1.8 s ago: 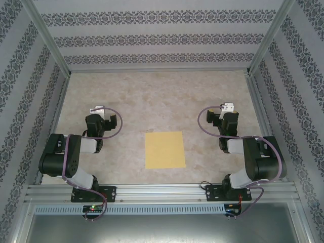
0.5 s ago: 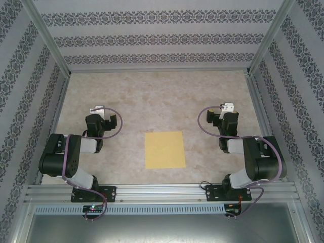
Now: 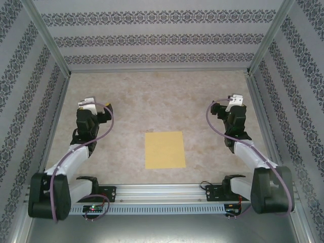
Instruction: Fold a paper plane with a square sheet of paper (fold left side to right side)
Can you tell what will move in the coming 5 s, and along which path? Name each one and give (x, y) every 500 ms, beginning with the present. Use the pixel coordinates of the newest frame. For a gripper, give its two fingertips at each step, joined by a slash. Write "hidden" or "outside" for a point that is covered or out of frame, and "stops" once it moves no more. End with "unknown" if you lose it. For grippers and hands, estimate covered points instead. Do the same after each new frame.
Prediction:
yellow paper sheet: (165, 150) (165, 150) (165, 150) (165, 150) (165, 149) (161, 150) (165, 144) (176, 120) (172, 117) (171, 113) (166, 124)
robot's left gripper: (89, 107)/(107, 105) (131, 122)/(147, 125) (152, 147)/(164, 151) (152, 154)/(160, 156) (152, 155)/(159, 157) (149, 153)/(157, 156) (140, 136)/(150, 137) (146, 115)/(152, 117) (157, 110)/(159, 114) (159, 111)/(159, 111) (155, 122)/(155, 122)
robot's right gripper: (217, 101)/(235, 104) (188, 115)/(205, 113) (173, 135)/(188, 132) (169, 141)/(185, 138) (167, 144)/(180, 140) (165, 147)/(172, 146) (169, 140)/(172, 139) (179, 118)/(180, 117) (177, 115)/(178, 114) (182, 108)/(188, 106) (189, 113)/(194, 113)

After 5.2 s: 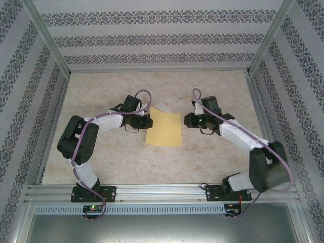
yellow paper sheet: (164, 129) (163, 129) (167, 128) (169, 127) stops
robot's left gripper: (152, 125)/(153, 125) (150, 126)/(151, 126) (157, 122)/(163, 120) (165, 122)/(170, 121) (166, 122)/(171, 121) (167, 122)/(170, 121) (163, 121)/(169, 120) (160, 129)/(167, 128) stops
robot's right gripper: (185, 121)/(186, 121) (178, 130)/(178, 130) (177, 129)/(177, 129) (180, 120)/(185, 122) (174, 118)/(180, 121) (173, 119)/(176, 122) (174, 121)/(174, 122) (178, 126)/(178, 126) (179, 126)/(182, 128) (188, 120)/(194, 122) (187, 122)/(195, 125)

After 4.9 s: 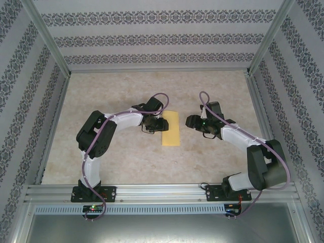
robot's right gripper: (188, 122)/(196, 125) (187, 121)/(195, 124) (187, 121)/(195, 124) (187, 121)/(195, 124) (187, 121)/(195, 124) (187, 121)/(195, 124) (186, 122)/(194, 125) (183, 126)/(187, 127) (178, 129)/(179, 129) (177, 131)/(178, 131) (178, 132)/(179, 132)

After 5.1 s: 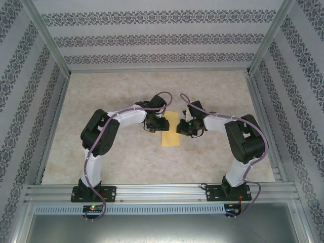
robot's left gripper: (159, 130)/(166, 130) (159, 126)/(166, 126) (167, 130)/(171, 130) (164, 131)/(167, 131) (161, 128)/(163, 128) (168, 129)/(171, 128) (168, 129)/(171, 128) (168, 129)/(171, 128) (166, 132)/(169, 132) (167, 134)/(170, 134) (168, 144)/(170, 144)
robot's right gripper: (178, 132)/(179, 132) (178, 132)/(179, 132) (178, 132)/(179, 132) (177, 132)/(179, 132) (178, 132)/(179, 132) (177, 132)/(178, 132) (178, 123)/(179, 123) (171, 120)/(171, 121) stops

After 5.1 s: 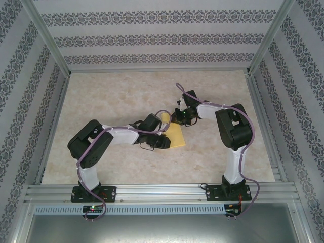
robot's left gripper: (167, 146)/(170, 147) (167, 142)/(170, 142) (170, 134)/(172, 134) (170, 135)/(172, 135) (170, 135)/(172, 135) (169, 129)/(172, 129) (166, 128)/(169, 127) (163, 121)/(166, 120) (158, 117)/(161, 116) (169, 118)/(171, 118) (167, 118)/(170, 118)
robot's right gripper: (172, 122)/(173, 122) (172, 122)/(173, 122) (172, 121)/(173, 122) (176, 113)/(178, 113) (179, 138)/(179, 138) stops

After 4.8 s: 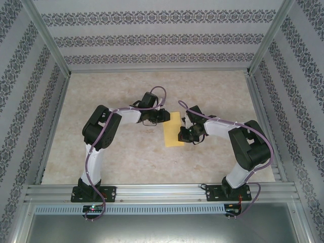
robot's left gripper: (168, 119)/(170, 119) (164, 114)/(166, 113) (160, 111)/(163, 110) (161, 119)/(164, 118) (165, 130)/(168, 129) (165, 130)/(168, 130) (164, 132)/(166, 131) stops
robot's right gripper: (180, 140)/(180, 140) (180, 141)/(180, 141) (179, 142)/(179, 142) (181, 133)/(184, 135) (184, 130)/(190, 132) (184, 131)/(190, 134) (183, 132)/(189, 135) (180, 131)/(185, 134) (178, 131)/(183, 134) (177, 124)/(182, 127) (177, 122)/(182, 125)

